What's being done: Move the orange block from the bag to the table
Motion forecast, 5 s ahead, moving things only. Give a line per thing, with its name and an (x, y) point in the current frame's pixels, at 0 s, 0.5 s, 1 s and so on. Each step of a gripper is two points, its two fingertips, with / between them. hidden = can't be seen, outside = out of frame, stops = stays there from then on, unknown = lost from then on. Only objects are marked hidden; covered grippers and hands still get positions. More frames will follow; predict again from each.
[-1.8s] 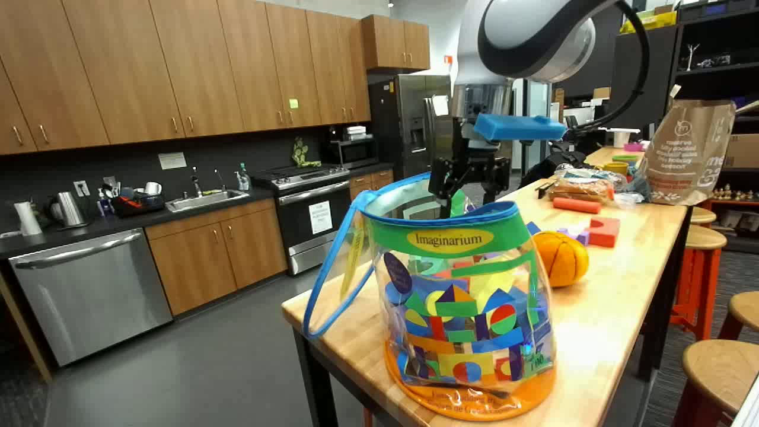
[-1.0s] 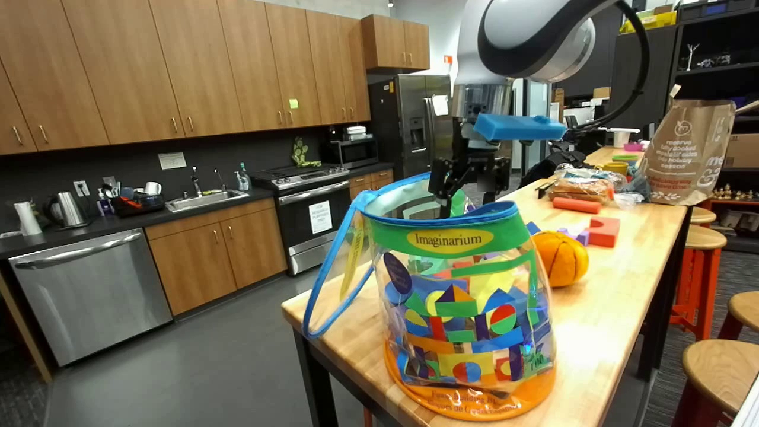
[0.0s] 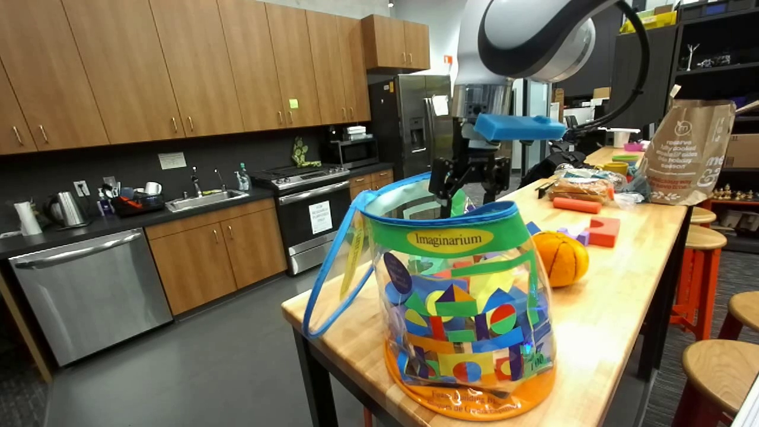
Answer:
gripper: (485, 215)/(447, 220) (490, 182)/(453, 189) (487, 124)/(451, 131) (447, 121)/(411, 132) (426, 158)/(393, 174) (423, 222)/(391, 243) (439, 248)/(403, 270) (467, 219)/(430, 235) (474, 204)/(435, 217) stops

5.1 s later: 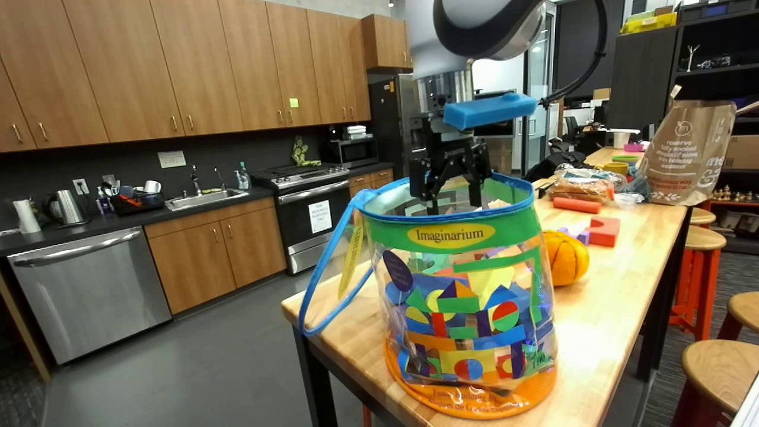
gripper: (474, 209)/(436, 223) (477, 233)/(439, 248) (482, 248)/(444, 265) (476, 257)/(439, 274) (444, 254)/(407, 268) (457, 260)/(420, 276) (462, 260)/(425, 275) (462, 262)/(425, 278) (463, 268)/(427, 284) (467, 278)/(432, 296) (461, 280)/(443, 289)

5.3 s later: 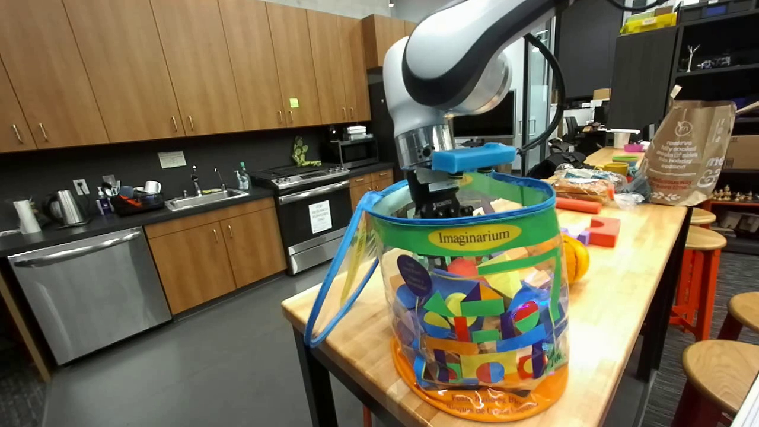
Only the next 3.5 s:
orange block: (463, 275) (462, 258) (450, 205) (444, 152) (469, 139) (509, 164) (543, 196) (576, 229)
gripper: (459, 274)/(445, 281) (455, 257)/(441, 263) (443, 199)/(428, 203) (440, 133)/(423, 135) (472, 125)/(455, 125) (516, 148)/(500, 148) (552, 157)/(537, 157) (568, 162)/(543, 162)

